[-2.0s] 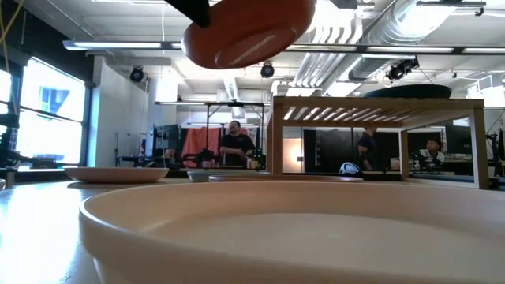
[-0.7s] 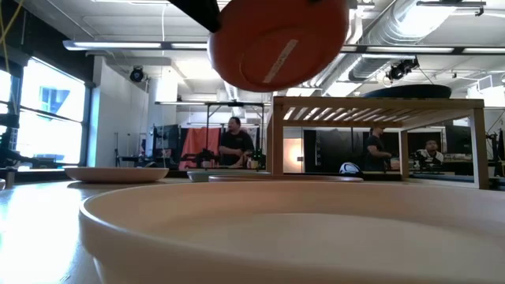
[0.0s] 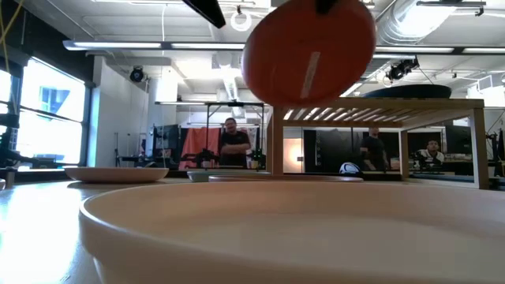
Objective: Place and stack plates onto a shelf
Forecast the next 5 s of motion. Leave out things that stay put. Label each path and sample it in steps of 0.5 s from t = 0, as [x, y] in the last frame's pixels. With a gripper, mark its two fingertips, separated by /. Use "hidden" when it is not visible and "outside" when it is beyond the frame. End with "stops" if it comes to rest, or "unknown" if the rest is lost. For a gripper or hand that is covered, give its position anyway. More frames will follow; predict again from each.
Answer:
red plate: [309, 49] [349, 47] [384, 29] [379, 7] [384, 14] [411, 55] [407, 65] [403, 75] [406, 79] [407, 82] [406, 86]
robot's left gripper: [222, 27]/[219, 22] [201, 37]/[198, 32] [149, 62]/[145, 61] [126, 63]/[122, 65] [116, 81]/[112, 85] [114, 74]/[113, 77] [109, 72]/[111, 74] [114, 73]/[115, 75] stops
robot's right gripper: [325, 13]/[325, 13] [371, 10]/[371, 10] outside outside [368, 8]/[368, 8] [386, 51]/[386, 51] [381, 59]/[381, 59] [372, 77]/[372, 77] [374, 84]/[374, 84] stops

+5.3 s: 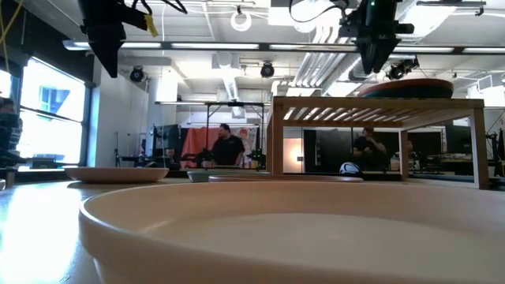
robot's left gripper: [115, 75]/[116, 77] [118, 79]/[119, 77] [124, 73]/[126, 68] [115, 65]/[118, 59] [103, 55]/[106, 48] [94, 52]/[97, 44] [92, 66]/[94, 59] [92, 78]/[94, 73] [92, 77]/[94, 72] [93, 77]/[94, 72] [108, 74]/[113, 67]
robot's right gripper: [368, 74]/[375, 73] [335, 46]/[342, 53] [348, 16]/[354, 30] [439, 25]/[437, 43] outside/[495, 95] outside/[488, 124] outside/[499, 153] outside outside outside outside

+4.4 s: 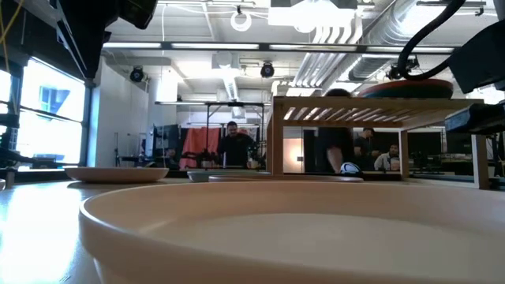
blue plate: hidden hidden [446, 11] hidden hidden hidden [410, 13] [417, 54] [406, 77] [405, 82] [405, 82]
robot's left gripper: [92, 77]/[94, 72] [100, 76]/[104, 71] [156, 51]/[162, 40] [173, 45]/[179, 32] [165, 55]/[170, 44] [175, 81]/[179, 75] [182, 92]/[185, 89] [184, 96]/[187, 94] stops
robot's right gripper: outside outside [463, 34]/[463, 34] outside outside outside [443, 1]/[443, 1] [460, 51]/[460, 51] [446, 79]/[446, 79] [444, 84]/[444, 84] [444, 85]/[444, 85]

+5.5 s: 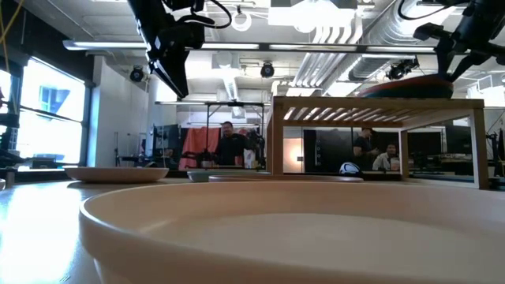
red plate: [406, 88] [397, 89] stops
dark teal plate: [406, 93] [398, 94] stops
blue plate: [405, 84] [398, 83] stops
robot's left gripper: [184, 97]/[186, 96] [184, 97]/[186, 96] [184, 97]/[186, 95] [184, 97]/[186, 95] [182, 98]/[184, 96] [142, 120]/[143, 119] [111, 125]/[112, 122] [90, 120]/[90, 117] [122, 125]/[126, 125] [127, 137]/[131, 139] [119, 159]/[122, 163]
robot's right gripper: [439, 83]/[446, 85] [426, 81]/[434, 84] [422, 82]/[430, 85] [427, 70]/[436, 73] [423, 70]/[432, 73] [362, 26]/[366, 34] outside [329, 0]/[330, 13] outside outside outside

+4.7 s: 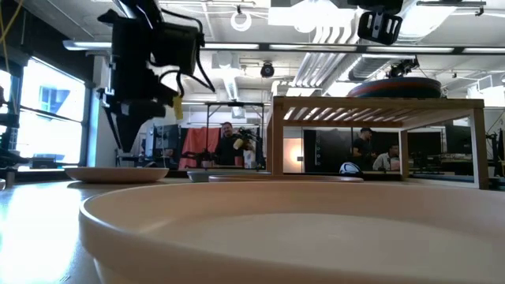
pale pink plate: [116, 174] [116, 174] [116, 174] [108, 160] [100, 146] [135, 107] [182, 63] [218, 43] [235, 65] [241, 69] [246, 62]
robot's left gripper: [124, 147]/[127, 150] [118, 164]/[120, 169] [116, 173]/[117, 177] [113, 175]/[113, 175] [98, 149]/[98, 149] [144, 92]/[144, 92] [173, 50]/[172, 50] [190, 48]/[189, 48] [199, 77]/[199, 78] [204, 76]/[203, 76] [212, 70]/[212, 70]
robot's right gripper: outside outside outside outside [327, 1]/[328, 14] outside outside outside [292, 29]/[297, 35] [287, 52]/[292, 56] [286, 51]/[292, 55]

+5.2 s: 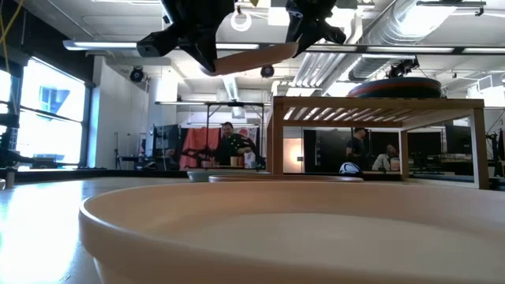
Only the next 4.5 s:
pale pink plate: [249, 59] [255, 59] [260, 58] [281, 52] [321, 47] [363, 39] [385, 49] [397, 64] [394, 78] [394, 80]
robot's left gripper: [215, 69]/[215, 69] [218, 68]/[217, 69] [223, 65]/[219, 69] [220, 55]/[218, 61] [184, 65]/[183, 70] [158, 64]/[158, 68] [145, 53]/[147, 57] stops
robot's right gripper: [287, 51]/[292, 55] [292, 55]/[292, 55] [293, 55]/[293, 55] [313, 51]/[313, 51] [353, 41]/[353, 41] [400, 32]/[400, 32] [430, 40]/[430, 40] [440, 56]/[440, 56] [434, 75]/[434, 75] [433, 77]/[433, 77]

